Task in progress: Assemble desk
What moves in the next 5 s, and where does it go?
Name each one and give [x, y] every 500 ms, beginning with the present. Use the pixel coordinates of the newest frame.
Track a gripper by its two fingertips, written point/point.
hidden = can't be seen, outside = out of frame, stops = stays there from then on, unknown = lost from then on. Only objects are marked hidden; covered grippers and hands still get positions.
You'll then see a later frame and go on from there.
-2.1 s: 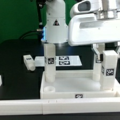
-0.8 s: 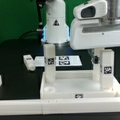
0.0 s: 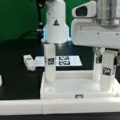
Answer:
white table leg: [108, 71] [110, 73] [110, 74] [110, 74] [110, 75] [110, 75] stops
white table leg: [50, 62] [50, 64] stops
white table leg: [99, 61] [100, 63] stops
white square tabletop: [78, 86] [79, 88] [79, 89] stops
gripper: [104, 62]/[114, 64] [108, 64]/[113, 66] [102, 64]/outside [98, 65]/outside [105, 64]/[118, 63] [107, 63]/[115, 65] [107, 63]/[113, 65] [96, 64]/outside [99, 64]/outside [104, 64]/[119, 64] [109, 63]/[117, 65]

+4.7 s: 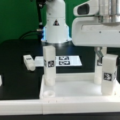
gripper: [105, 63]/[117, 64] [110, 63]/[118, 65] [115, 64]/[117, 67] [105, 63]/outside [97, 64]/outside [100, 65]/outside [105, 64]/[114, 66] [107, 64]/[112, 67] [111, 64]/[112, 67] [109, 62]/[113, 69] [105, 59]/outside

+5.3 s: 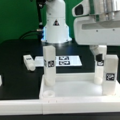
white table leg: [110, 76] [110, 76] [104, 76] [102, 76] stops
white table leg: [50, 65] [50, 65] [50, 62] stops
white square tabletop: [79, 89] [79, 89] [74, 87] [73, 86] stops
gripper: [101, 61]/outside [101, 67]/outside [99, 67]/[112, 68] [97, 67]/[109, 68] [91, 63]/[115, 66] [87, 56]/[113, 59] [66, 46]/[92, 45] [61, 47]/[87, 45] [43, 38]/[65, 35] [35, 41]/[56, 39] [20, 44]/[40, 42]

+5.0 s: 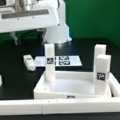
white table leg: [29, 62] [29, 62] [29, 62] [30, 62] [30, 62] [29, 61] [27, 61] [25, 62] [24, 63] [23, 64] [22, 65]
gripper: [20, 44]/[40, 42] [19, 54]/[37, 52] [21, 59]/[37, 57] [23, 63]/[39, 62] [27, 63]/[33, 62] [28, 62]/[34, 60] [28, 62]/[30, 59] [28, 61]/[27, 58] [27, 61]/[24, 58] [29, 62]/[23, 60] [30, 64]/[19, 59]

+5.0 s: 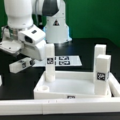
gripper: [30, 64]/[19, 59] [23, 61]/[18, 53] [19, 62]/[21, 53] [10, 61]/[24, 54] [10, 61]/[27, 56] [12, 58]/[29, 58] [17, 58]/[29, 61] [16, 58]/[27, 59] [11, 61]/[22, 63] [13, 63]/[23, 65] [16, 65]/[22, 67]

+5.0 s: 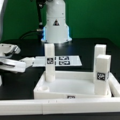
white table leg: [22, 65] [21, 56] [18, 48] [17, 43] [24, 48] [40, 52] [39, 60] [40, 66] [41, 68] [43, 70] [44, 73]
gripper: [16, 65]/[22, 67] [15, 57]/[20, 57] [12, 55]/[18, 55] [7, 42]/[15, 40] [21, 40]/[31, 39] [36, 43]/[47, 42] [36, 55]/[47, 55] [34, 57]/[44, 58] [36, 59]/[46, 59] [37, 61]/[48, 61] [38, 63]/[49, 64]

